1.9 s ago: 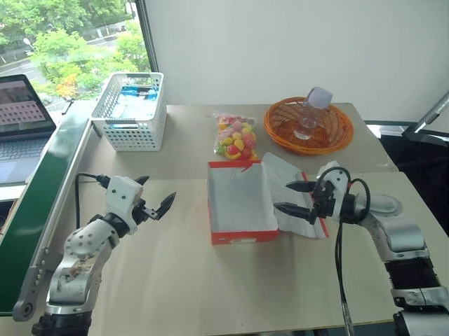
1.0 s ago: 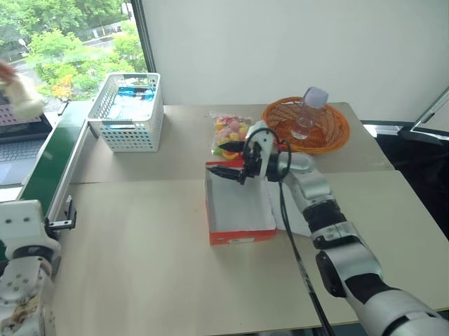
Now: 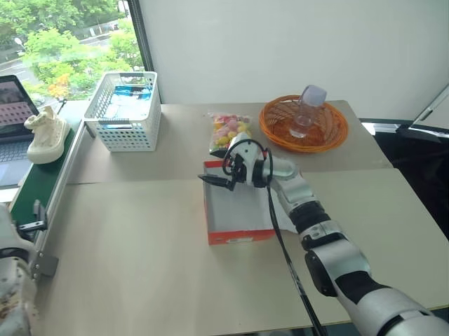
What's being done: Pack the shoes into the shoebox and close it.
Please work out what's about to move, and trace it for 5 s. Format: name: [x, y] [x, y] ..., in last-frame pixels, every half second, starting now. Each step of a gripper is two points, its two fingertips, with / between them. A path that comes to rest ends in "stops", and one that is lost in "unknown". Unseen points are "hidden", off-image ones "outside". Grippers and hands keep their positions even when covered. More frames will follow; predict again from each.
cream perforated shoe: [48, 137] [30, 168] [31, 171] [36, 168] [41, 165] [153, 108] [207, 109] [221, 112] [228, 115] [228, 118] [241, 119]
left gripper: [0, 203]/[37, 200] [0, 194]/[14, 191] [10, 184]/[21, 182] [22, 175]/[36, 173] [34, 165]/[51, 164] [145, 117]/[158, 115] [200, 118]/[211, 117] [214, 119]/[226, 119] [222, 121]/[234, 120] [224, 125]/[237, 124] [180, 147]/[196, 157]
right gripper: [209, 153]/[197, 176] [213, 153]/[201, 175] [215, 152]/[203, 175] [217, 152]/[205, 175] [218, 152]/[206, 174] [229, 94]/[219, 97] [233, 80]/[224, 80] [235, 84]/[227, 84] [237, 90]/[230, 90] [237, 98]/[230, 99] [249, 91]/[244, 93]

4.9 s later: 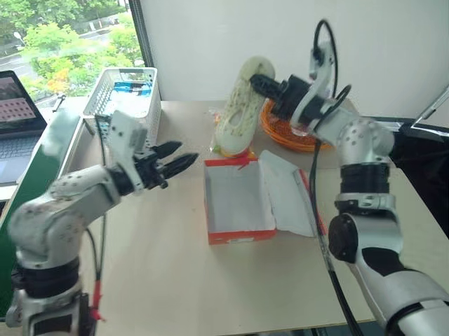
cream perforated shoe: [243, 107] [232, 167] [248, 185] [260, 200] [246, 202] stops
cream perforated shoe: hidden hidden hidden hidden hidden hidden [61, 120] [52, 136] [37, 163] [25, 194] [54, 170]
red shoebox with hinged lid: [257, 201] [257, 201] [261, 200] [267, 200] stops
left gripper: [182, 144]/[199, 154] [169, 159]/[185, 170] [168, 162]/[186, 173] [168, 167]/[186, 177] [154, 164]/[173, 174] [95, 178]/[126, 184] [37, 193]/[79, 194] [8, 203]/[45, 202] [0, 211]/[25, 210] [0, 225]/[30, 220] [34, 194]/[66, 190]
right gripper: [255, 78]/[250, 79] [224, 145]/[220, 147] [239, 164]/[235, 167] [248, 182]/[244, 186] [244, 151]/[239, 169] [214, 158]/[209, 180] [184, 165]/[178, 192] [175, 172]/[169, 201] [180, 176]/[176, 205] [182, 171]/[178, 201] [181, 158]/[173, 183]

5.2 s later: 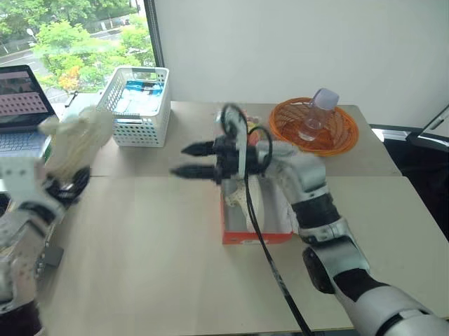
cream perforated shoe: [246, 202] [246, 202] [246, 202] [246, 202] [246, 202] [246, 202] [255, 203] [267, 206] [272, 207] [257, 207] [269, 202]
cream perforated shoe: [77, 145] [192, 120] [201, 136] [211, 146] [222, 158] [234, 171] [243, 189] [253, 203] [261, 204] [236, 207] [246, 203]
red shoebox with hinged lid: [267, 201] [267, 201] [267, 201] [267, 201] [267, 201] [267, 201] [269, 203] [272, 207] [274, 209] [269, 208] [277, 204]
left gripper: [56, 169]/[89, 167] [168, 145]/[194, 146] [179, 158]/[205, 160] [171, 165]/[198, 169] [161, 173]/[188, 179] [150, 181]/[178, 189] [148, 184]/[177, 193] [147, 188]/[177, 197] stops
right gripper: [180, 151]/[170, 171] [192, 128]/[184, 130] [202, 128]/[196, 129] [215, 137]/[211, 139] [228, 149]/[225, 152] [240, 160]/[238, 165] [246, 177]/[243, 181] [253, 190]/[249, 195] [262, 191]/[258, 196] [239, 196]/[236, 201] [250, 197]/[247, 202]

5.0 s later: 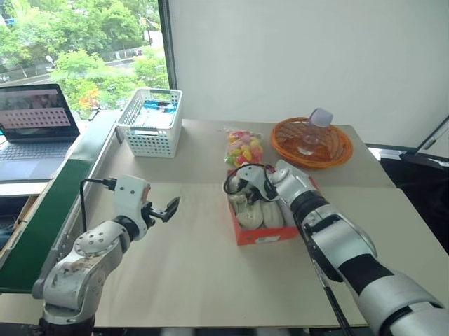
cream perforated shoe: [269, 202] [282, 197] [279, 202] [280, 199] [282, 201] [274, 199] [271, 200] [272, 200] [272, 200] hidden hidden
cream perforated shoe: [246, 203] [258, 200] [255, 203] [256, 200] [259, 202] [251, 200] [248, 200] [249, 201] [247, 201] hidden hidden
red shoebox with hinged lid: [277, 204] [287, 201] [286, 203] [287, 201] [289, 202] [282, 200] [282, 200] [284, 194] [284, 187] [275, 194] [267, 200]
left gripper: [150, 188]/[180, 197] [161, 188]/[186, 204] [173, 183]/[196, 202] [182, 180]/[200, 204] [203, 165]/[212, 194] [203, 173]/[207, 203] [180, 151]/[190, 182] [174, 150]/[185, 181] [177, 152]/[187, 183] [173, 160]/[184, 190] [170, 169]/[183, 199]
right gripper: [250, 197]/[247, 202] [255, 181]/[255, 196] [262, 167]/[252, 180] [283, 169]/[274, 179] [330, 221]/[324, 225] [314, 251]/[311, 252] [319, 218]/[316, 219] [329, 201]/[325, 203] [335, 186]/[330, 188] [285, 178]/[281, 180] [240, 179]/[236, 181]

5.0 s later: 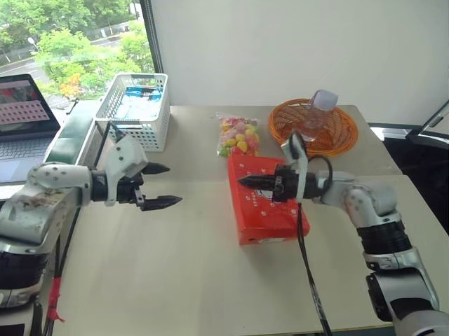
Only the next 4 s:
left gripper: [170, 169]/[183, 199] [172, 178]/[186, 207] [177, 183]/[191, 211] [182, 182]/[196, 208] [182, 184]/[196, 210] [182, 182]/[197, 208] [181, 174]/[198, 199] [167, 188]/[189, 205] [159, 211]/[183, 223]
right gripper: [240, 179]/[236, 181] [238, 196]/[235, 198] [237, 190]/[234, 193] [235, 178]/[232, 180] [239, 188]/[236, 191] [245, 187]/[242, 191] [267, 179]/[261, 189] [308, 200]/[294, 208] [336, 218]/[315, 222]

